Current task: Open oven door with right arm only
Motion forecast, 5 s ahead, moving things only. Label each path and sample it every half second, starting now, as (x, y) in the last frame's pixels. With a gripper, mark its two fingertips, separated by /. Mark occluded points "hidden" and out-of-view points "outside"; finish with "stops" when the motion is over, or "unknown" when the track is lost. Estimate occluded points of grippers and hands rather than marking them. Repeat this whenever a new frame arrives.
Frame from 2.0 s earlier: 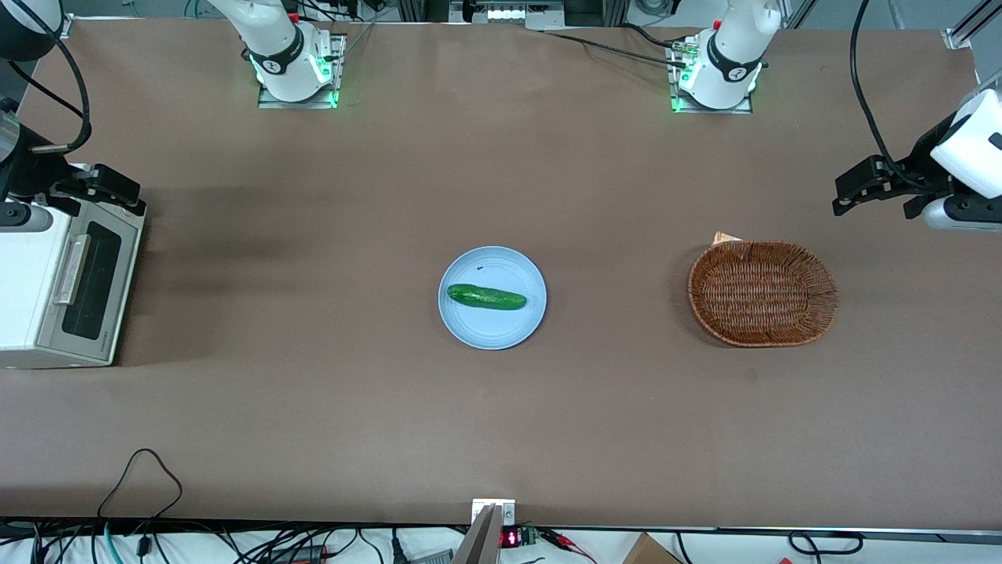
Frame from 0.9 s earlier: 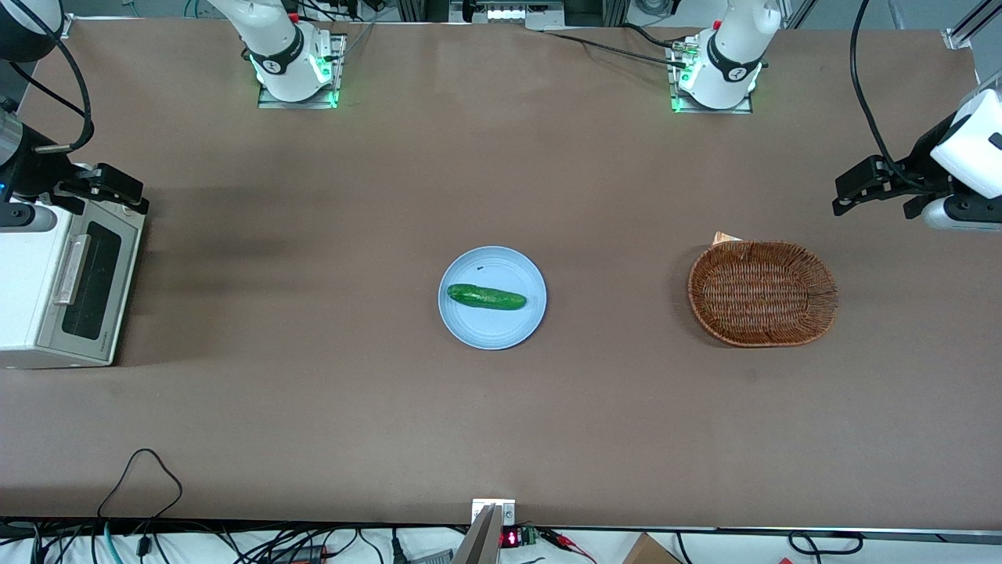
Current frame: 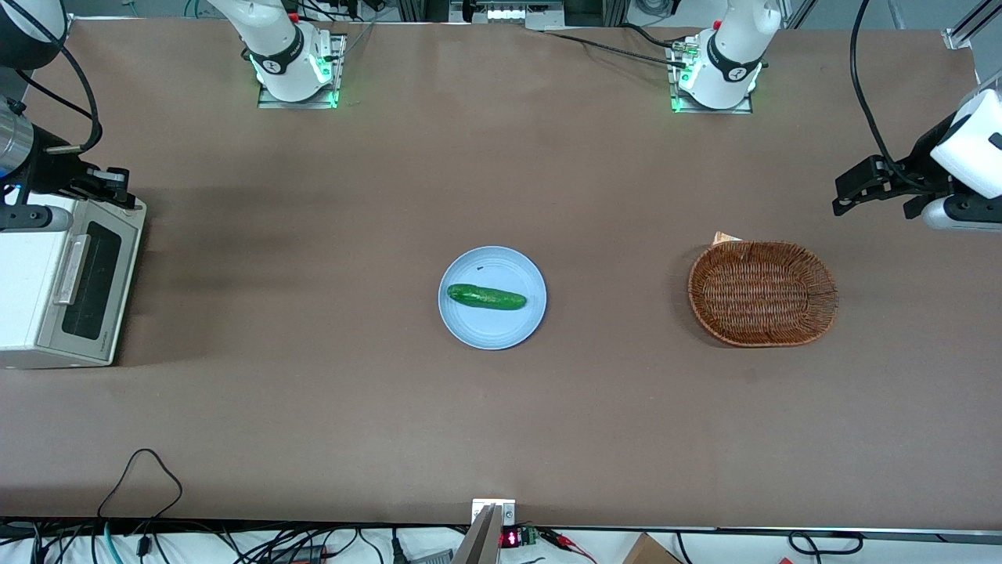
oven door with glass window: (89, 282) (89, 282) (89, 282) (89, 282) (89, 282) (89, 282) (89, 282) (90, 282) (99, 283) (114, 284) (135, 288)
gripper: (128, 202)/(131, 202) (130, 199)/(131, 199) (98, 204)/(99, 204) (65, 252)/(65, 252) (77, 283)/(78, 283) (62, 285)/(62, 285) (65, 279)/(66, 280) (68, 278)/(69, 278) (76, 278)/(77, 278) (123, 283)/(124, 283) (162, 290)/(163, 290)

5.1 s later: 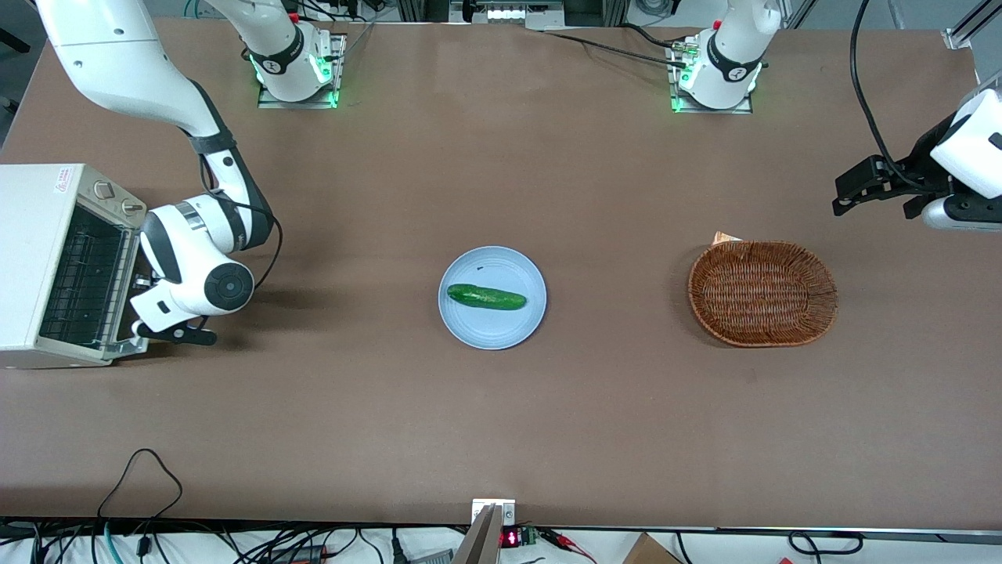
oven door with glass window: (138, 288) (151, 292) (157, 294) stops
gripper: (168, 291)/(168, 292) (191, 298)/(191, 298) (203, 302)/(203, 302) (209, 297)/(210, 298) (217, 298)/(218, 298) (204, 286)/(221, 289) (166, 256)/(218, 268) (95, 202)/(151, 206) (82, 181)/(137, 184) (84, 198)/(138, 197) (97, 201)/(151, 199)

